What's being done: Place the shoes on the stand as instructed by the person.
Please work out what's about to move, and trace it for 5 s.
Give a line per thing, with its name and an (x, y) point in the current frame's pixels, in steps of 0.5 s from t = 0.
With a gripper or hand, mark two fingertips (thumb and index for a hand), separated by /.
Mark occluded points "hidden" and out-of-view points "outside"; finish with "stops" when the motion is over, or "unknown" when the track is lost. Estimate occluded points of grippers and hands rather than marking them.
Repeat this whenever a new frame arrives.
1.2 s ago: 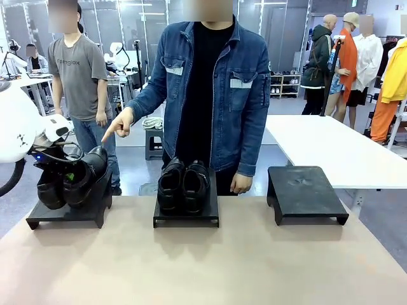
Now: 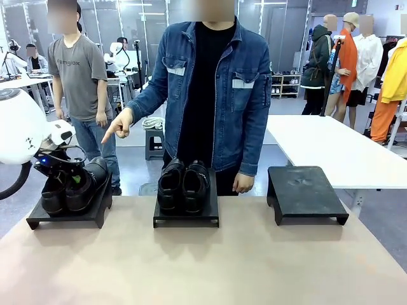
human hand on the left: (127, 135)/(102, 143) (127, 136)/(102, 144) (128, 137)/(104, 145) (134, 141)/(116, 146) (146, 149)/(137, 152) (160, 167)/(156, 168) (161, 177)/(157, 179) (161, 182)/(158, 185) (158, 185)/(154, 188) (158, 186)/(155, 188) (162, 184)/(158, 187)
robot's left gripper: (80, 179)/(60, 180) (80, 178)/(54, 178) (79, 178)/(53, 178) (79, 179)/(53, 179) (73, 177)/(46, 178) (18, 156)/outside outside outside outside stops

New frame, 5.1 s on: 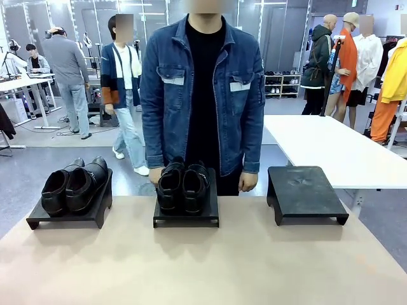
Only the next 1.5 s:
human hand on the left: (162, 184)/(159, 187) (128, 186)/(124, 187) (122, 189)/(118, 190) (141, 191)/(136, 194)
human hand on the right: (239, 190)/(244, 191) (217, 189)/(221, 191) (213, 186)/(215, 188) (213, 189)/(216, 191)

